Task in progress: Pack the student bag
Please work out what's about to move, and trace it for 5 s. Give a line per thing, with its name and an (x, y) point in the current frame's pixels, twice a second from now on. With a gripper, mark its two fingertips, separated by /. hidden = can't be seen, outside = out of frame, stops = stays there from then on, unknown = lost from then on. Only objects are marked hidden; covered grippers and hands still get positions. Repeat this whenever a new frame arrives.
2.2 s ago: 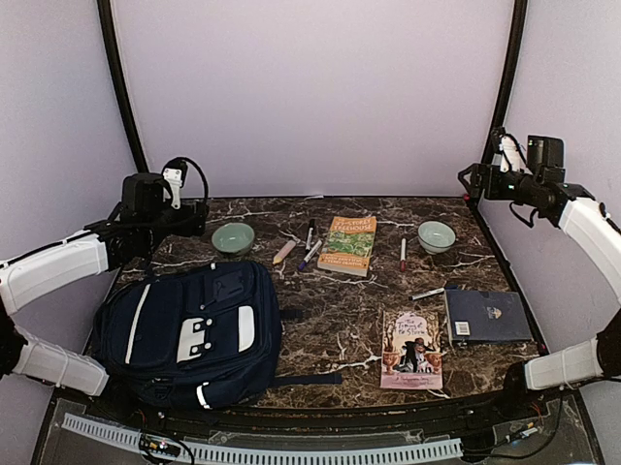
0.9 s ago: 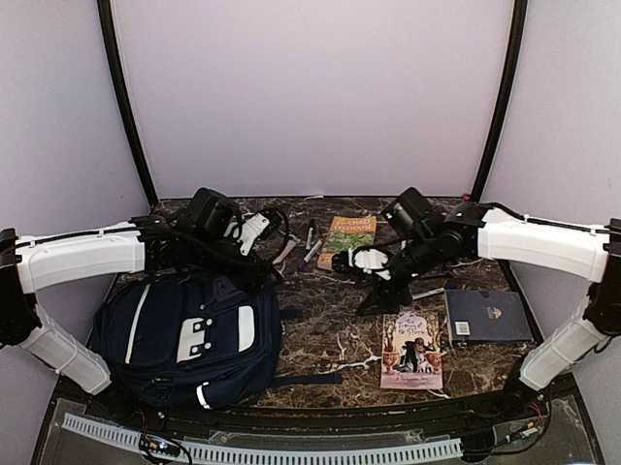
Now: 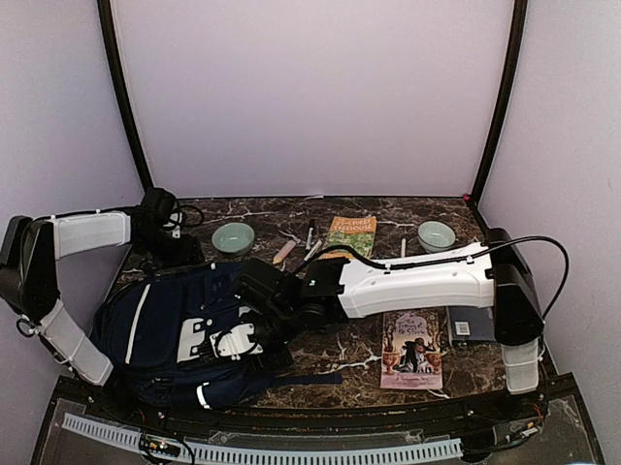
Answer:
navy backpack: (187, 334) (194, 333) (199, 332) (199, 332) (215, 333) (268, 336) (282, 344) (287, 356) (262, 352) (246, 352) (241, 357)
pink Taming of the Shrew book: (411, 349) (411, 349) (411, 349) (411, 349) (411, 349) (411, 349) (416, 347) (425, 345) stops
robot's left gripper: (181, 264)/(205, 260) (191, 244)/(214, 242) (185, 268)/(208, 267) (163, 267)/(188, 264) (166, 272)/(189, 270) (199, 276)/(220, 275) (229, 305)/(248, 304) (218, 338)/(239, 340) (191, 369)/(216, 370) (177, 345)/(203, 345) (190, 327)/(212, 328)
robot's right gripper: (246, 375)/(238, 352) (273, 354)/(273, 354) (344, 336)/(341, 326) (261, 376)/(251, 351) (269, 376)/(269, 375) (351, 369)/(351, 368) (377, 354)/(374, 347) (370, 336)/(367, 326) (309, 302)/(308, 290) (267, 286)/(269, 270) (283, 274)/(286, 256)

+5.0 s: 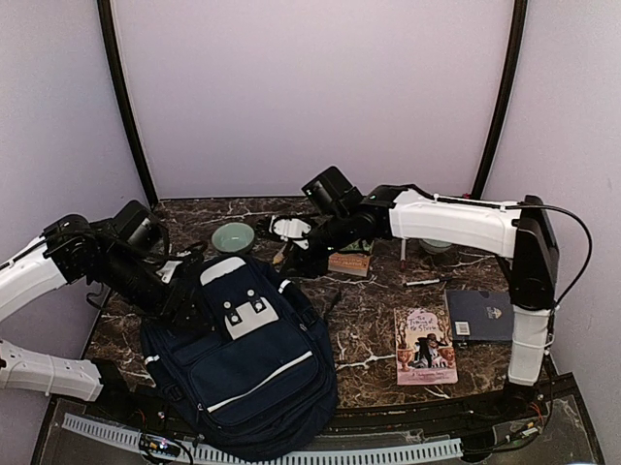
navy backpack: (241, 357) (241, 357) (241, 356) (241, 350) (243, 343) stops
pink Taming of the Shrew book: (425, 345) (425, 345) (425, 345) (425, 345) (425, 345) (425, 345) (424, 345) (417, 342) (405, 336) stops
robot's left gripper: (190, 327)/(212, 328) (277, 322)/(296, 335) (312, 352)/(326, 375) (324, 333)/(338, 360) (317, 312)/(337, 333) (376, 307)/(400, 321) (372, 332)/(392, 334) (370, 333)/(391, 329) (369, 331)/(388, 324) stops
robot's right gripper: (283, 274)/(286, 256) (376, 279)/(379, 261) (422, 316)/(425, 301) (425, 310)/(428, 294) (430, 314)/(433, 297) (450, 336)/(452, 322) (453, 349)/(454, 342) (440, 346)/(440, 342) (422, 331)/(422, 328) (430, 320)/(432, 314) (433, 342)/(434, 336)

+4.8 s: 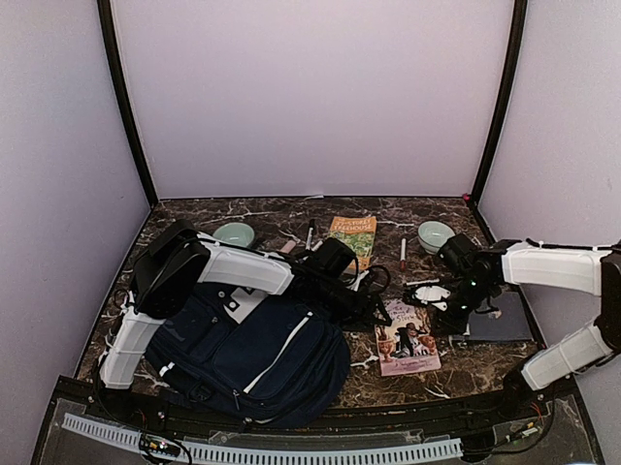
pink Taming of the Shrew book: (405, 336) (401, 333) (400, 328) (400, 327) (397, 321) (381, 306) (366, 297) (366, 296) stops
orange Treehouse book: (349, 245) (349, 245) (349, 245) (349, 245) (348, 245) (347, 244) (342, 239) (340, 238) stops
white marker with black cap: (310, 234) (310, 234) (310, 234) (310, 234) (310, 234) (310, 234) (309, 234) (304, 232) (300, 229) stops
robot's left gripper: (369, 330)/(388, 324) (369, 330)/(387, 322) (374, 320)/(389, 308) (377, 317)/(387, 306) (374, 314)/(384, 304) (359, 292)/(370, 281) (341, 289)/(356, 279) (331, 289)/(349, 282) (336, 299)/(353, 291) stops
robot's right gripper: (433, 334)/(435, 327) (430, 342)/(431, 338) (428, 341)/(429, 338) (428, 341)/(429, 338) (425, 340)/(426, 337) (404, 322)/(406, 319) (390, 307)/(393, 304) (382, 295)/(389, 288) (389, 299)/(398, 298) (384, 293)/(388, 295) (380, 288)/(386, 293)

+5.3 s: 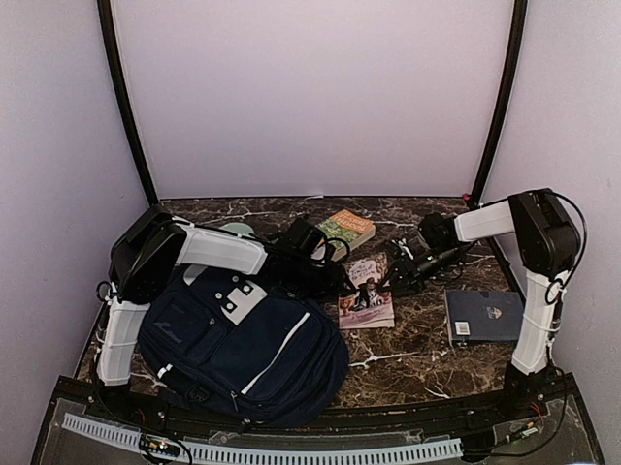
pink Taming of the Shrew book: (366, 292) (367, 292) (368, 287) (368, 284) (370, 282) (371, 279) (371, 280) (372, 280) (373, 281) (370, 271) (367, 261)
robot's left gripper: (338, 302)/(355, 294) (338, 302)/(355, 295) (338, 302)/(355, 295) (337, 302)/(354, 295) (335, 305)/(354, 296) (338, 302)/(354, 290) (347, 297)/(356, 285) (350, 292)/(353, 286) (353, 292)/(356, 288) (354, 290)/(355, 289) (347, 269)/(348, 269)
robot's right gripper: (379, 289)/(383, 294) (377, 280)/(383, 291) (380, 271)/(385, 276) (381, 275)/(384, 279) (385, 275)/(385, 275) (385, 268)/(385, 268) (385, 266)/(385, 266) (390, 276)/(390, 276) (391, 278)/(391, 278) (394, 276)/(398, 279) (411, 226)/(423, 224)

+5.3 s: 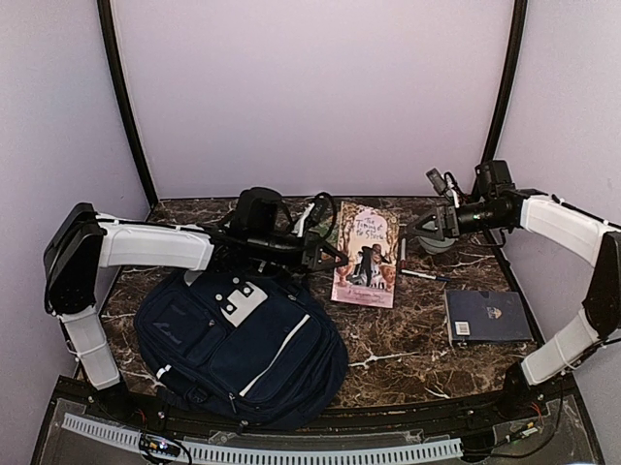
pink Taming of the Shrew book: (366, 256) (372, 252) (365, 249) (366, 246) (367, 240) (377, 236) (389, 232) (397, 230) (401, 233) stops
robot's left gripper: (345, 264)/(346, 263) (347, 261)/(347, 260) (340, 258)/(341, 258) (343, 257)/(348, 255) (351, 262)/(352, 262) (347, 254)/(348, 254) (323, 265)/(336, 263) (327, 328)/(343, 335) (324, 340)/(342, 346) (321, 350)/(333, 355) (320, 330)/(323, 332)
robot's right gripper: (407, 229)/(416, 228) (386, 234)/(384, 231) (382, 236)/(379, 238) (380, 232)/(380, 232) (377, 234)/(376, 235) (376, 241)/(375, 242) (388, 233)/(388, 233) (413, 243)/(414, 242) stops

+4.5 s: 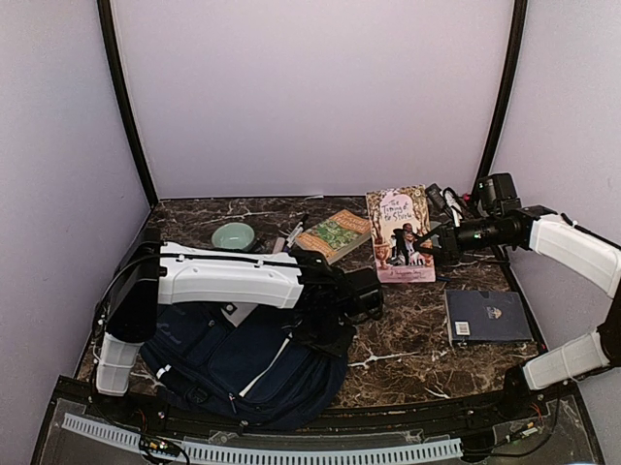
pink Taming of the Shrew book: (402, 234) (402, 232) (380, 272) (356, 334) (313, 346) (277, 349) (251, 340) (242, 334) (242, 332) stops
robot's left gripper: (321, 350)/(332, 354) (318, 328)/(321, 329) (290, 288)/(293, 289) (284, 287)/(287, 288) (275, 287)/(278, 288) (271, 279)/(274, 280) (274, 284)/(278, 285) (276, 290)/(279, 291) (263, 286)/(266, 286) stops
robot's right gripper: (415, 245)/(416, 245) (417, 244)/(417, 243) (403, 264)/(403, 263) (380, 338)/(380, 338) (331, 342)/(331, 342) (292, 348)/(293, 348) (262, 337)/(262, 337) (258, 331)/(269, 332) (280, 333)/(289, 325) (294, 351)/(295, 335) (286, 359)/(284, 334)

